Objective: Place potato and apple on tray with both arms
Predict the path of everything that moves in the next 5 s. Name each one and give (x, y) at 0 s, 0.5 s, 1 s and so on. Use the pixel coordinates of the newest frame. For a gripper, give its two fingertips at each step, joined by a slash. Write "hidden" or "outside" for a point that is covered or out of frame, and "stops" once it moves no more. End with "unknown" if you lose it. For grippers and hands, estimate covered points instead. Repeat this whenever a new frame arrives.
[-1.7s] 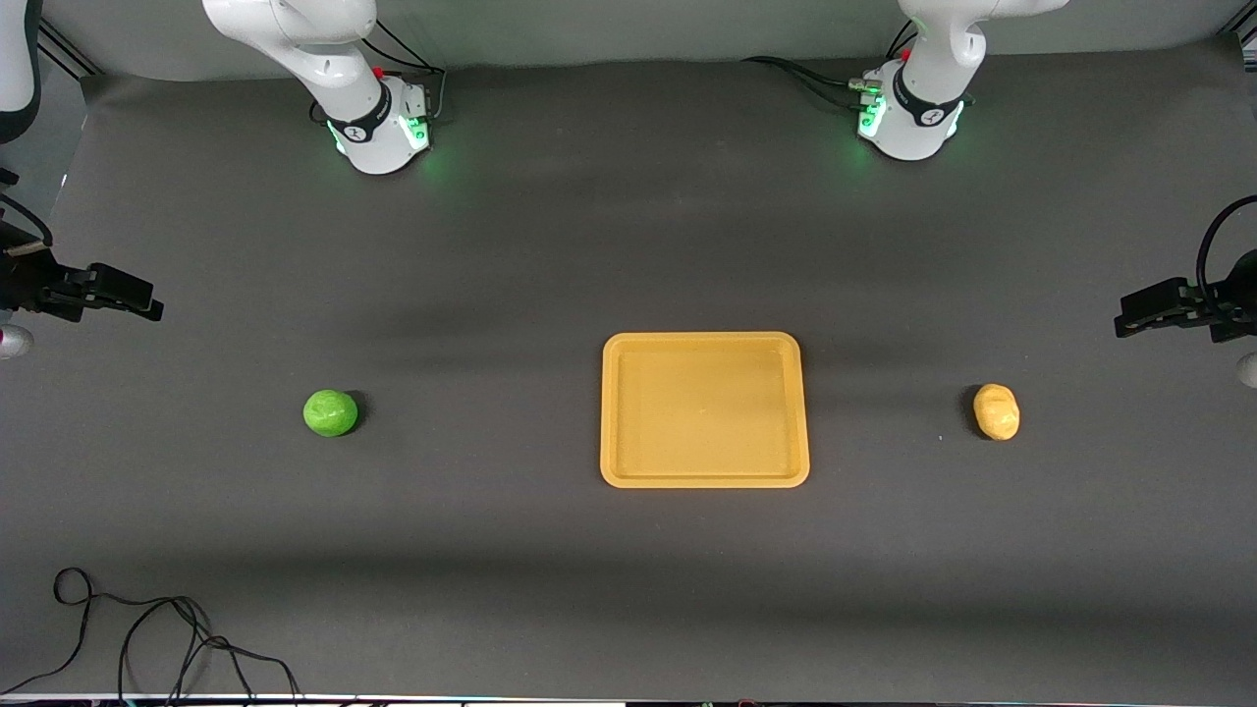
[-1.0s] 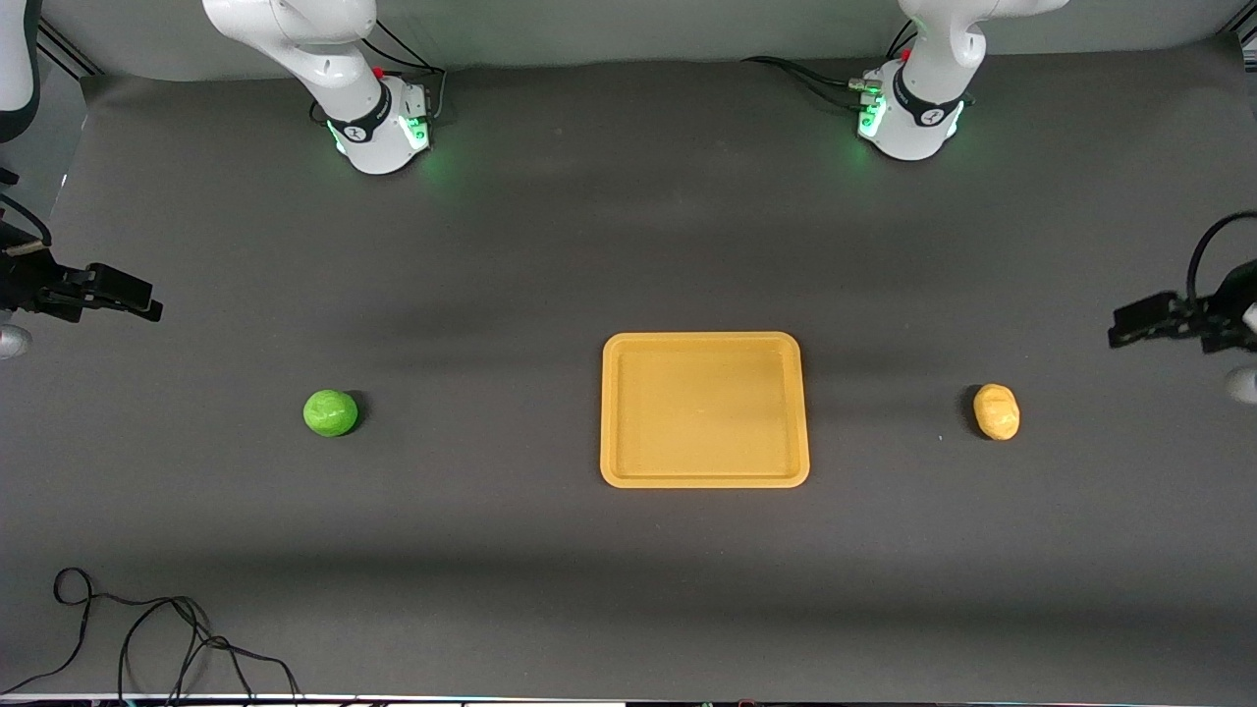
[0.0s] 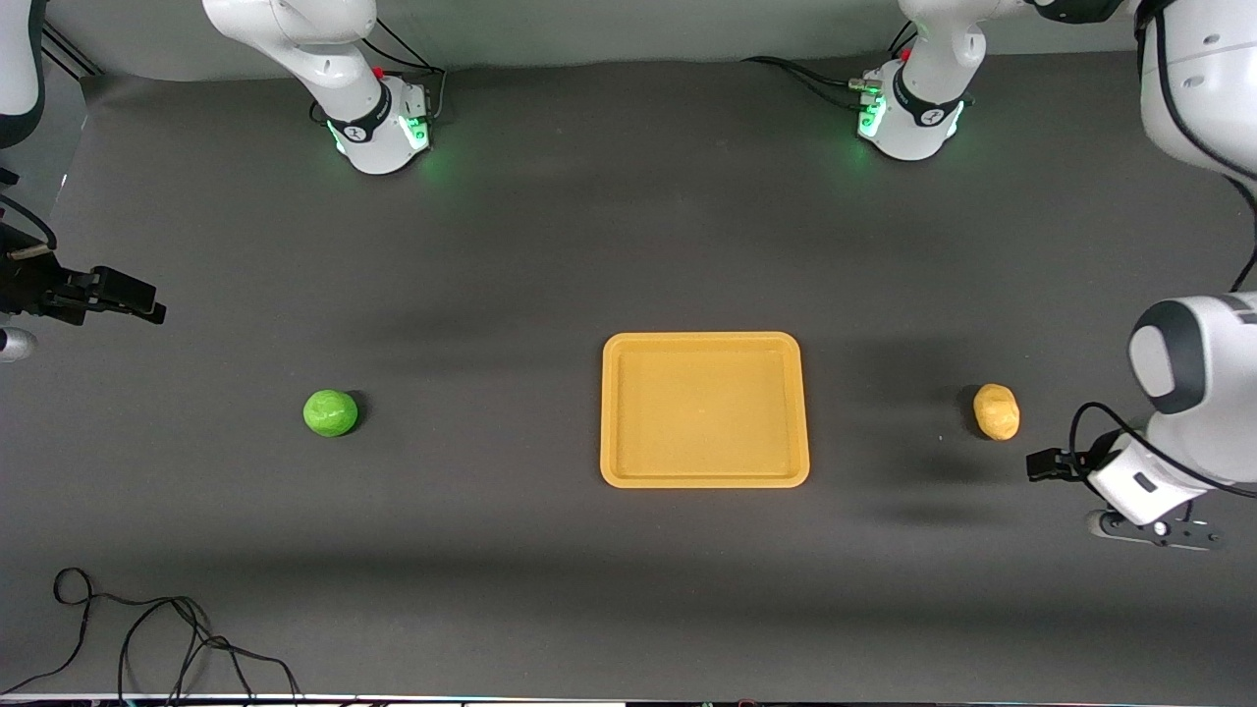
yellow potato: (996, 410) (996, 410) (996, 410) (995, 410) (994, 410) (981, 410) (881, 399) hidden hidden (744, 418) (732, 422)
robot's left gripper: (1036, 475)/(1100, 482) (1007, 461)/(1064, 467) (995, 433)/(1051, 437) (984, 421)/(1038, 426) (975, 421)/(1015, 425) (965, 423)/(1000, 426) (865, 412)/(902, 411) (772, 413)/(807, 407) (737, 428)/(771, 420) (731, 433)/(765, 425) (727, 436)/(778, 424)

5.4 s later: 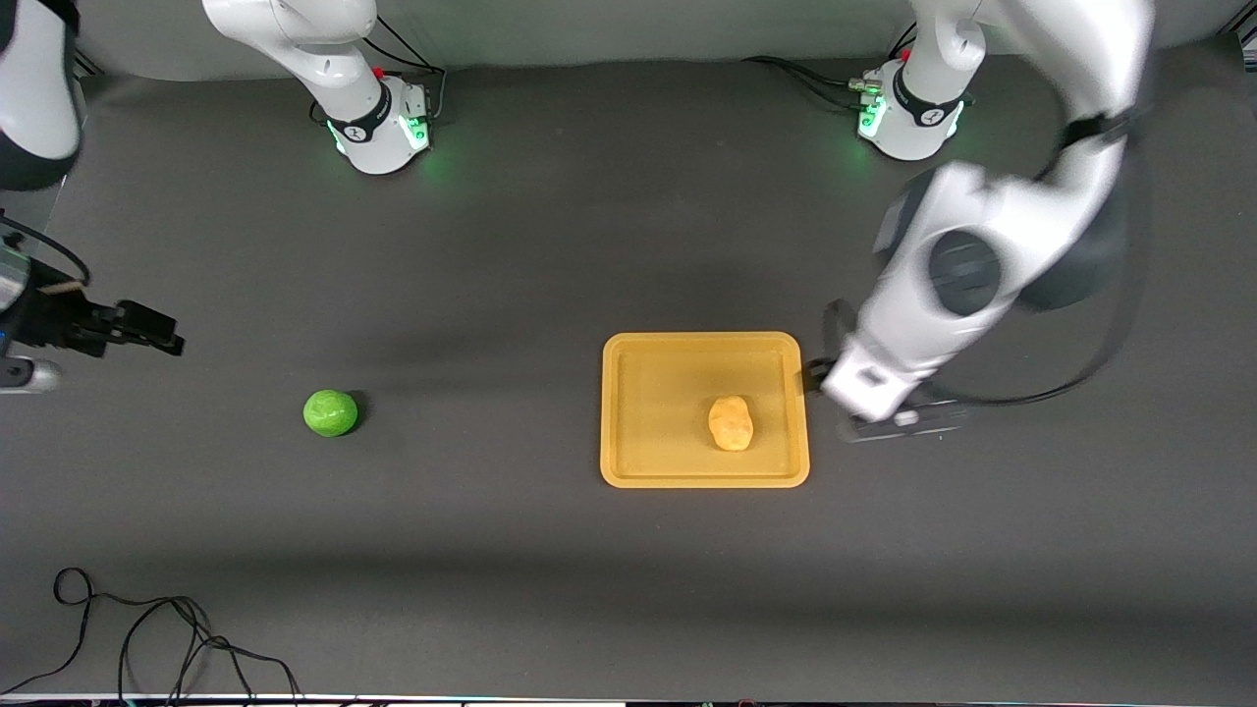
green apple: (330, 412) (330, 412) (330, 412) (330, 412) (330, 412) (285, 401) (344, 396) (537, 390) (638, 380) (654, 396) (663, 409)
robot's left gripper: (820, 390)/(885, 382) (1075, 319)/(1158, 327) (1156, 303)/(1243, 311) (1162, 301)/(1252, 309) (1170, 300)/outside (1170, 300)/outside (1170, 300)/outside (1171, 300)/outside (1170, 300)/outside (1163, 301)/(1255, 309) (1158, 302)/(1250, 309)
robot's right gripper: (108, 350)/(179, 348) (202, 392)/(263, 389) (266, 404)/(320, 401) (297, 416)/(347, 413) (307, 415)/(347, 413) (255, 405)/(301, 403) (297, 404)/(351, 400) (522, 390)/(574, 397) (622, 373)/(669, 382) (636, 402)/(678, 410) (632, 408)/(674, 416)

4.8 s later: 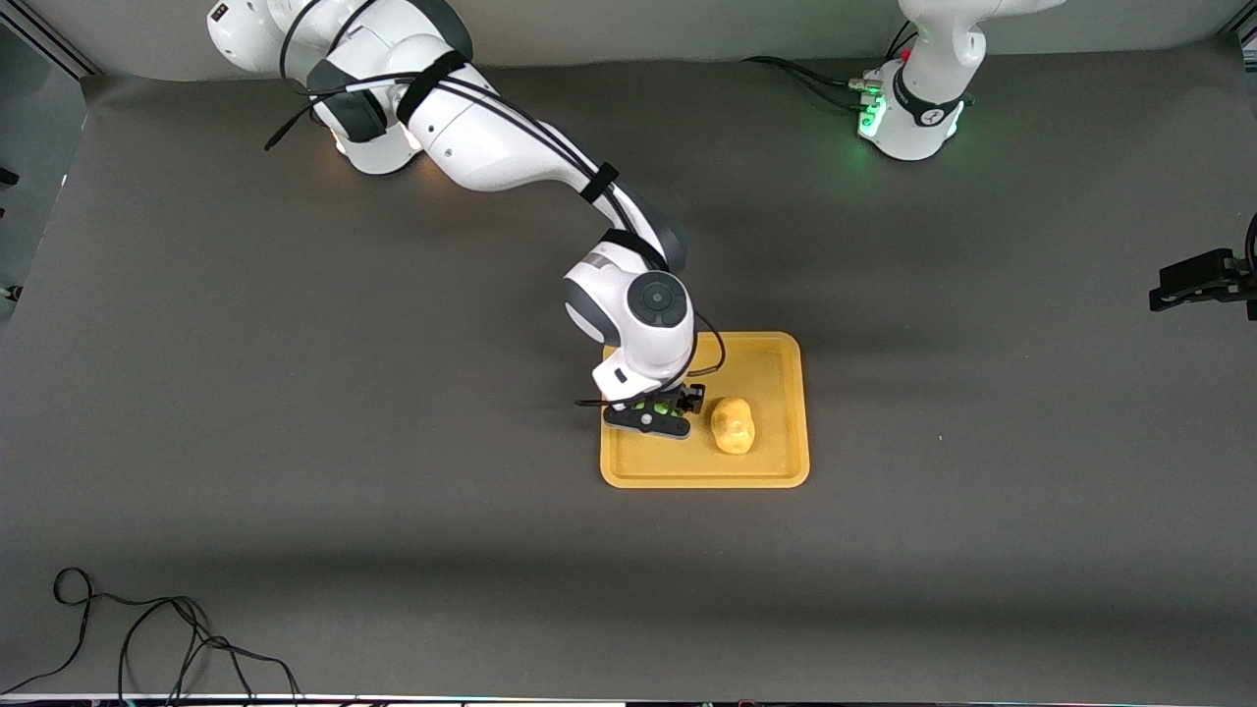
robot's left gripper: (1156, 302)/(1248, 310) (1159, 302)/(1251, 309) (1156, 301)/(1249, 309) (1146, 300)/(1241, 311) (1166, 296)/outside (1167, 296)/outside (1173, 296)/outside stops
robot's right gripper: (634, 406)/(676, 413) (633, 412)/(675, 419) (627, 415)/(679, 423) (612, 401)/(669, 413) (499, 369)/(569, 381) (271, 345)/(348, 345) (98, 326)/(176, 323) (81, 323)/(157, 322) (84, 316)/(160, 315) (89, 303)/(164, 302) (96, 300)/(168, 299)

